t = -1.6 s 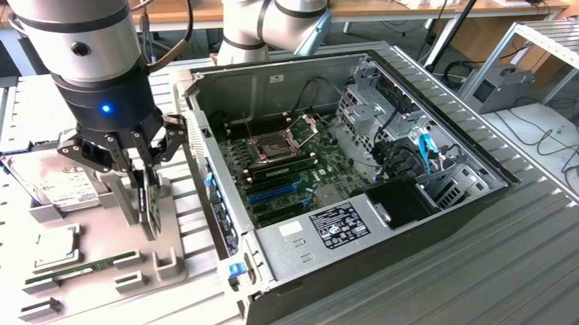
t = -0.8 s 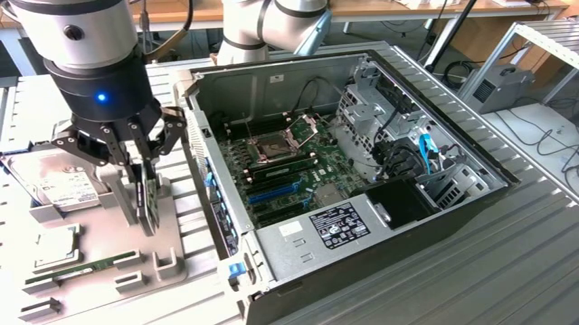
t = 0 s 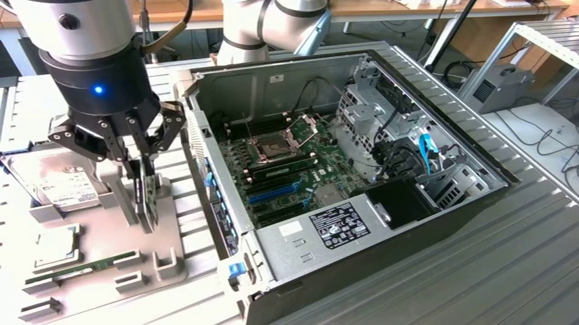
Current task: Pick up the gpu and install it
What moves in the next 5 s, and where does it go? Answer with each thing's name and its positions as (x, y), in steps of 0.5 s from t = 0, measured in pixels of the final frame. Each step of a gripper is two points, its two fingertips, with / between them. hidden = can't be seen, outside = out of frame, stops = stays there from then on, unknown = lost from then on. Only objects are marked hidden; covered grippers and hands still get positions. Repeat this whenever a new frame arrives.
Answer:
graphics card: (146, 193) (145, 191) (144, 189) (144, 187) (143, 185) (142, 184) (142, 182) (141, 181) (141, 178) stops
gripper: (150, 172)/(137, 175) (149, 170)/(136, 172) (148, 168)/(135, 170) (148, 165)/(134, 168) (147, 164)/(134, 166) (147, 162)/(133, 165) (146, 160)/(133, 163) (146, 158)/(132, 161) (145, 157)/(131, 159) stops

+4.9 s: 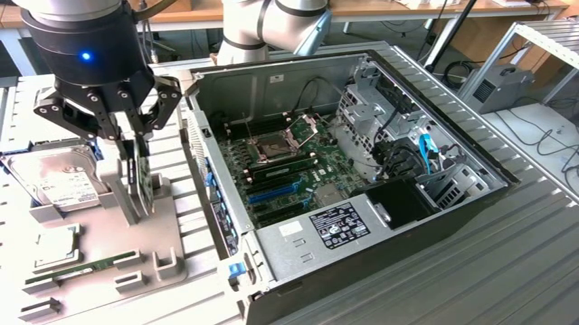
graphics card: (139, 175) (139, 174) (138, 172) (138, 170) (137, 168) (136, 165) (135, 163) (135, 161) (134, 158) (133, 156) (133, 153)
gripper: (144, 153)/(130, 156) (143, 151)/(129, 154) (143, 150)/(129, 152) (143, 148)/(128, 150) (142, 146)/(128, 149) (141, 144)/(127, 146) (141, 142)/(126, 144) (140, 139)/(125, 141) (139, 136)/(124, 138) (138, 134)/(124, 136) (137, 130)/(122, 132)

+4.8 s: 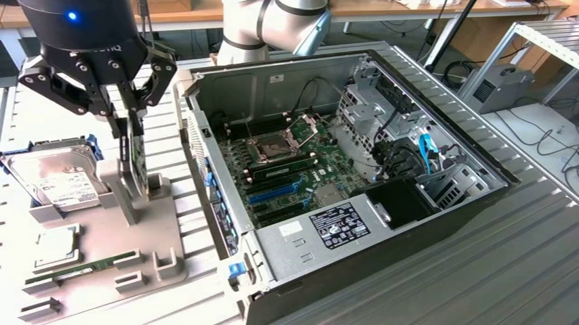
graphics card: (133, 154) (132, 152) (132, 150) (131, 147) (130, 144) (129, 142) (129, 139) (128, 136) (127, 133) (126, 131) (125, 129)
gripper: (138, 131)/(123, 134) (137, 128)/(122, 130) (136, 126)/(121, 128) (135, 124)/(121, 126) (135, 122)/(120, 124) (134, 119)/(119, 121) (133, 116)/(118, 118) (132, 113)/(117, 115) (132, 110)/(116, 112) (131, 108)/(116, 110) (130, 106)/(115, 108)

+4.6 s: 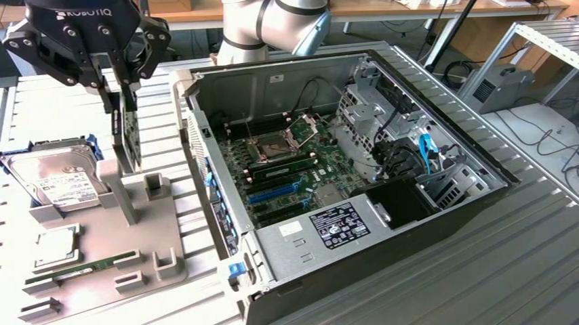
graphics card: (126, 130) (125, 129) (124, 124) (119, 109) (117, 99) (116, 95) (119, 106) (121, 113) stops
gripper: (131, 108)/(115, 110) (130, 106)/(115, 108) (130, 104)/(114, 106) (127, 93)/(111, 95) (119, 68)/(103, 69) (121, 74)/(104, 75) (125, 88)/(109, 90) (126, 90)/(110, 92) (126, 92)/(110, 94) stops

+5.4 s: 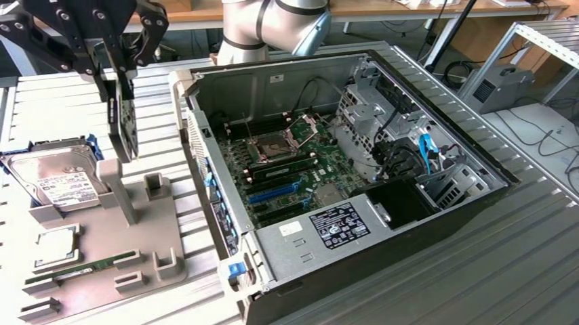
graphics card: (123, 118) (124, 120) (124, 121) (125, 122) (126, 121) (128, 121) (129, 120) (131, 120) stops
gripper: (127, 96)/(112, 98) (128, 97)/(112, 99) (128, 99)/(113, 101) (129, 99)/(114, 101) (131, 99)/(115, 101) (132, 99)/(116, 101) (133, 99)/(118, 101) (135, 99)/(119, 101) stops

